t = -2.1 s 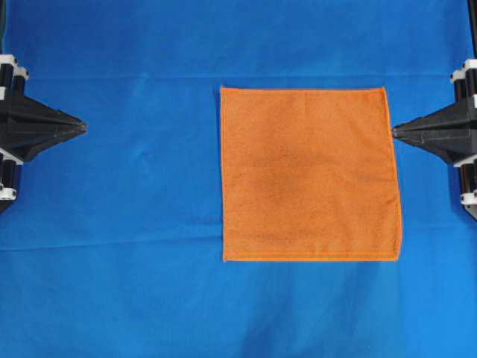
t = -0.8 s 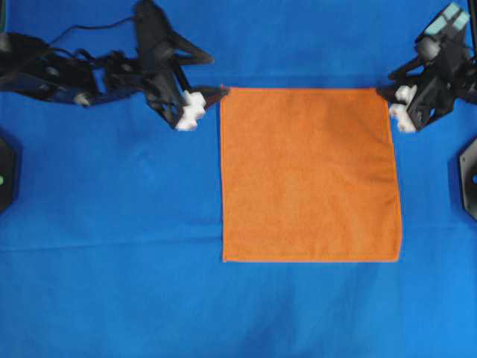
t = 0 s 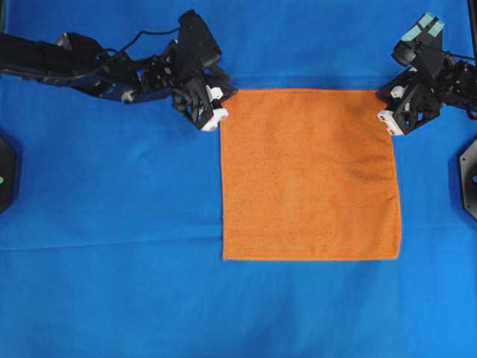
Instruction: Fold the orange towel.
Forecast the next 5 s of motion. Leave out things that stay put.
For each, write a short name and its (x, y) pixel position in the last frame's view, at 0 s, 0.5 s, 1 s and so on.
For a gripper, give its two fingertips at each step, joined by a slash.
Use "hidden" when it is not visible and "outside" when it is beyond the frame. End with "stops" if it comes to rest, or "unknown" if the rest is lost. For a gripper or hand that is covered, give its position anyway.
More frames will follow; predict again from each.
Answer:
orange towel: (309, 175) (309, 173) (310, 171) (312, 181) (312, 204) (312, 211) stops
robot's left gripper: (231, 83)/(238, 94) (234, 91)/(235, 93) (238, 82)/(239, 85) (241, 118)/(241, 121) (231, 188)/(231, 191) (227, 220)/(227, 223) (231, 226)/(231, 229) (232, 220)/(232, 235) (235, 191)/(235, 230) (236, 162)/(239, 199) (230, 144)/(236, 178)
robot's right gripper: (375, 98)/(383, 89) (373, 90)/(381, 82) (381, 88)/(389, 79) (385, 115)/(393, 106) (392, 181)/(397, 169) (398, 226)/(402, 214) (398, 243)/(400, 230) (390, 253)/(395, 230) (389, 245)/(396, 206) (383, 197)/(396, 159) (383, 189)/(398, 154)

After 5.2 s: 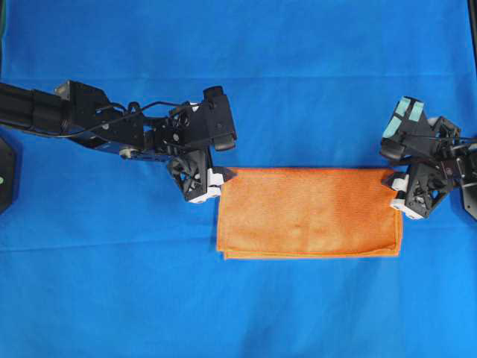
orange towel: (310, 213) (308, 212) (307, 213) (317, 180) (325, 173) (331, 141) (303, 130) (311, 129) (348, 133) (341, 138) (308, 145)
robot's left gripper: (229, 145)/(236, 178) (230, 169)/(231, 172) (231, 168)/(232, 171) (237, 154)/(237, 158) (251, 161)/(251, 165) (274, 205)/(274, 209) (293, 212)/(293, 216) (309, 210)/(309, 215) (389, 217)/(388, 222) (348, 221)/(348, 225) (287, 221)/(287, 225)
robot's right gripper: (379, 191)/(394, 157) (377, 188)/(382, 175) (377, 185)/(382, 172) (398, 159)/(404, 145) (397, 150)/(402, 137) (370, 75)/(379, 64) (309, 40)/(318, 27) (304, 35)/(313, 22) (360, 36)/(370, 23) (313, 59)/(321, 47) (273, 60)/(280, 48)

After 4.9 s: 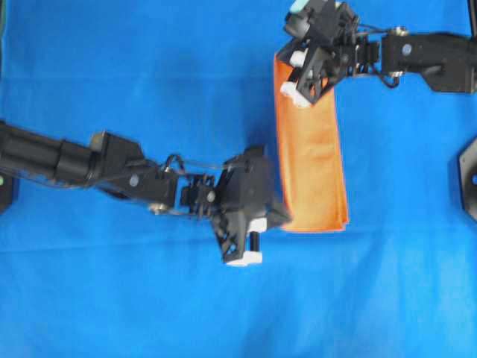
orange towel: (309, 145) (302, 144) (296, 141) (294, 139) (294, 139) (294, 139) (294, 139) (293, 138) (292, 137) (293, 134) (295, 138)
robot's left gripper: (292, 221)/(292, 225) (281, 220)/(281, 231) (253, 209)/(250, 244) (218, 164)/(217, 201) (192, 117)/(194, 155) (207, 88)/(214, 127) (234, 29)/(253, 69) (250, 44)/(267, 78) (260, 64)/(262, 68) (266, 57)/(267, 61) (271, 63)/(273, 67)
robot's right gripper: (276, 60)/(283, 48) (273, 61)/(282, 48) (275, 71)/(296, 40) (324, 103)/(342, 67) (359, 133)/(369, 93) (358, 101)/(375, 64) (330, 69)/(354, 37) (312, 76)/(335, 47) (317, 70)/(325, 60) (320, 63)/(327, 53) (330, 63)/(337, 52)

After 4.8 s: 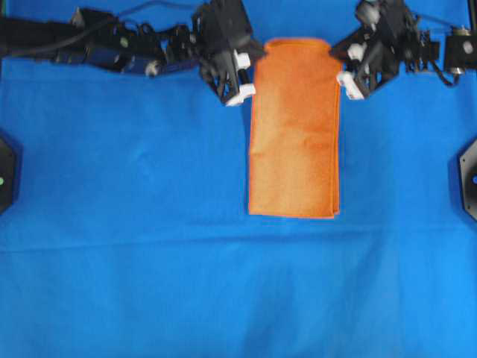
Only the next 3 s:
orange towel: (295, 129) (295, 149) (294, 166) (294, 173) stops
robot's left gripper: (269, 52)/(270, 56) (263, 90)/(264, 94) (257, 151)/(257, 156) (254, 178)/(254, 182) (258, 180)/(258, 192) (251, 166)/(248, 204) (209, 137)/(206, 179)
robot's right gripper: (327, 57)/(335, 46) (329, 88)/(335, 76) (330, 148)/(333, 134) (330, 180)/(333, 166) (326, 190)/(328, 174) (324, 210)/(329, 168) (369, 164)/(379, 116)

